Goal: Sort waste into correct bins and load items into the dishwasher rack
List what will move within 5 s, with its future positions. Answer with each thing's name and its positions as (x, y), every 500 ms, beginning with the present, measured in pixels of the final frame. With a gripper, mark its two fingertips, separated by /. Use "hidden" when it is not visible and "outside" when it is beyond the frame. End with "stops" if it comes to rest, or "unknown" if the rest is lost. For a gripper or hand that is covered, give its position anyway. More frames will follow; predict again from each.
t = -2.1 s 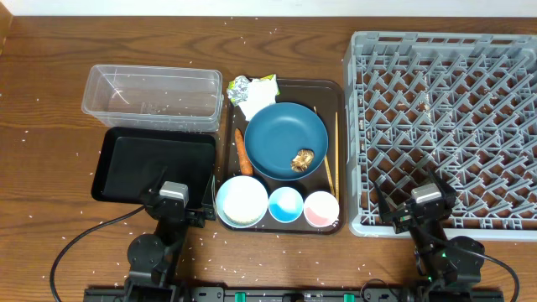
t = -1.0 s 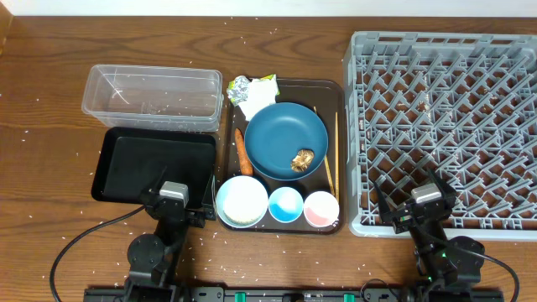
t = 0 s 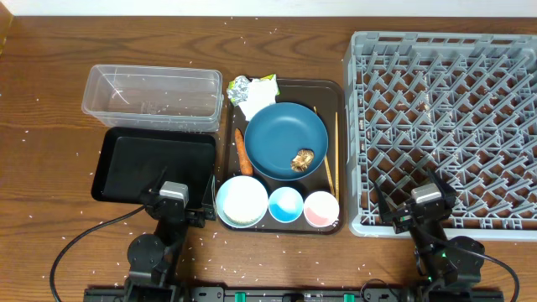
light blue cup: (285, 205) (285, 205) (285, 205) (285, 205) (285, 205) (285, 205) (285, 205) (285, 205) (285, 205) (287, 201) (295, 186)
left gripper: (165, 169)/(212, 176) (165, 169)/(212, 176) (165, 169)/(212, 176) (165, 169)/(212, 176) (168, 168)/(217, 177) (199, 166)/(228, 178) (249, 173)/(248, 187) (277, 190)/(270, 210) (288, 194)/(274, 204) (283, 196)/(276, 199) (285, 180)/(281, 184)
right gripper: (375, 184)/(431, 170) (375, 184)/(431, 170) (374, 184)/(430, 170) (373, 185)/(427, 169) (376, 183)/(431, 167) (378, 183)/(412, 165) (378, 183)/(376, 165) (386, 186)/(386, 166) (387, 186)/(387, 167) (383, 187)/(384, 166) (367, 188)/(368, 159)

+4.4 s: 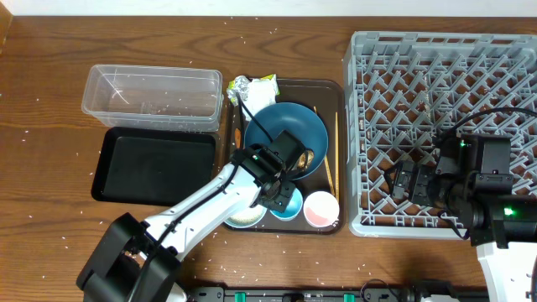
light blue cup: (285, 204) (293, 189) (301, 175) (316, 168) (332, 162) (348, 157) (434, 170) (483, 179) (477, 181) stops
left gripper: (283, 200)/(274, 202) (285, 183)/(280, 187) (287, 166)/(286, 172) (289, 161)/(289, 166) (291, 158)/(291, 163) (294, 155)/(294, 159) (292, 154)/(292, 158) (292, 153)/(292, 158) (292, 155)/(292, 159) (297, 173)/(292, 185) (311, 192)/(295, 202)
right gripper: (387, 187)/(387, 168) (370, 187)/(371, 160) (353, 188)/(356, 153) (348, 184)/(357, 152) (346, 179)/(363, 153) (344, 174)/(369, 154) (428, 179)/(439, 161) (479, 182)/(479, 163) (481, 185)/(476, 161) (469, 173)/(458, 148) (460, 165)/(446, 142)

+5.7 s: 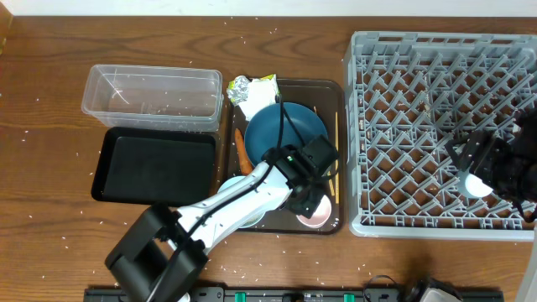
pink cup: (314, 210) (291, 168) (301, 168) (303, 170) (362, 163) (463, 151) (498, 157) stops
left gripper: (311, 206)/(301, 206) (279, 163)/(277, 167) (283, 156)/(282, 162) (285, 155)/(282, 165) (286, 152)/(289, 167) (289, 149)/(303, 170) (289, 149)/(302, 170) (284, 150)/(295, 166) (276, 145)/(280, 160) (267, 134)/(263, 153) (263, 138)/(254, 143)
right gripper: (460, 166)/(446, 143) (415, 169)/(403, 152) (335, 190)/(342, 152) (307, 195)/(323, 153) (357, 185)/(368, 152) (449, 168)/(447, 148) (513, 182)/(502, 158) (516, 172)/(500, 143) (486, 171)/(468, 137) (447, 191)/(430, 151) (447, 197)/(429, 155)

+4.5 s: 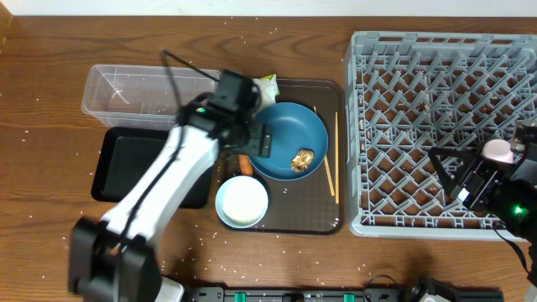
dark blue plate: (286, 141) (288, 141) (287, 145) (234, 152) (177, 153) (139, 151) (136, 152) (134, 153) (235, 129) (296, 146) (330, 149)
brown food scrap: (302, 160) (303, 160) (301, 165) (249, 169) hidden hidden hidden hidden (174, 185) hidden hidden
left gripper: (267, 134)/(263, 153) (263, 138)/(254, 143) (259, 141)/(249, 141) (223, 142)/(214, 146) (169, 144)/(166, 151) (118, 150)/(122, 156) (114, 150)/(118, 156) (111, 150)/(115, 156) (192, 139)/(191, 145) (245, 137)/(241, 143) (274, 139)/(269, 161)
right gripper: (447, 191)/(430, 151) (447, 197)/(429, 155) (446, 199)/(428, 157) (446, 198)/(428, 156) (446, 198)/(428, 156) (446, 199)/(428, 157) (446, 199)/(428, 157) (446, 199)/(428, 157) (405, 178)/(423, 156) (367, 172)/(394, 152) (373, 149)/(384, 137)

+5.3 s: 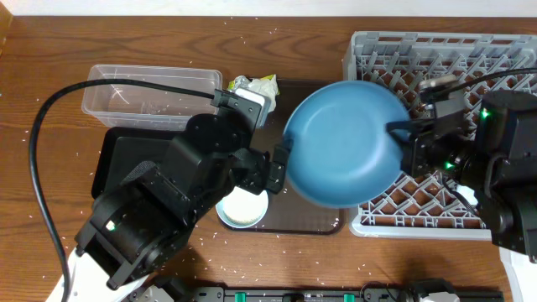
dark blue plate: (347, 144) (491, 63) (520, 75) (515, 74) (502, 76) (487, 78) (473, 82) (459, 90) (445, 97) stops
left gripper: (289, 141)/(282, 176) (272, 156)/(257, 204) (268, 162)/(254, 208) (268, 162)/(254, 208) (269, 164)/(254, 210) (270, 166)/(255, 212) (266, 170)/(251, 216) (239, 184)/(228, 224) (212, 197)/(206, 233) (214, 197)/(209, 230) (223, 193)/(218, 224)
right gripper: (388, 129)/(387, 125) (492, 60)/(497, 55) (529, 40)/(533, 34) (531, 54)/(534, 46) (522, 46)/(514, 37) (510, 31)/(489, 23) (490, 24)/(459, 15) (435, 45)/(411, 34) (381, 66)/(362, 52) (349, 93)/(335, 78) (323, 122)/(313, 104)

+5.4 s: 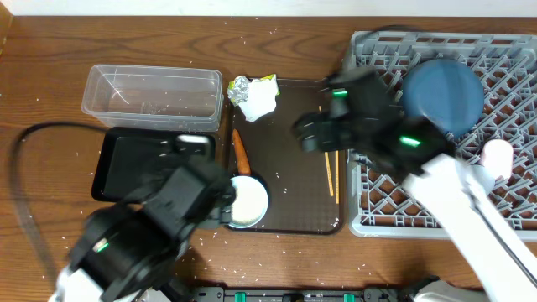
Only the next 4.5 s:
light blue bowl: (242, 202) (244, 203) (247, 204) (231, 194) (203, 176) (178, 159) (180, 160) (178, 169) (177, 166) (175, 164)
white rice: (244, 201) (246, 203) (248, 205) (232, 196) (202, 180) (175, 165) (170, 180) (167, 187) stops
left gripper: (231, 190)/(225, 220) (250, 200)/(243, 216) (270, 210)/(262, 211) (258, 199)/(251, 197) (225, 174)/(220, 176) (194, 150)/(191, 157) (179, 152)/(178, 158) (174, 161)/(173, 167) (173, 159)/(172, 165) (172, 158)/(171, 164)
right gripper: (302, 145)/(295, 126) (330, 149)/(326, 126) (358, 152)/(357, 127) (369, 154)/(369, 127) stops

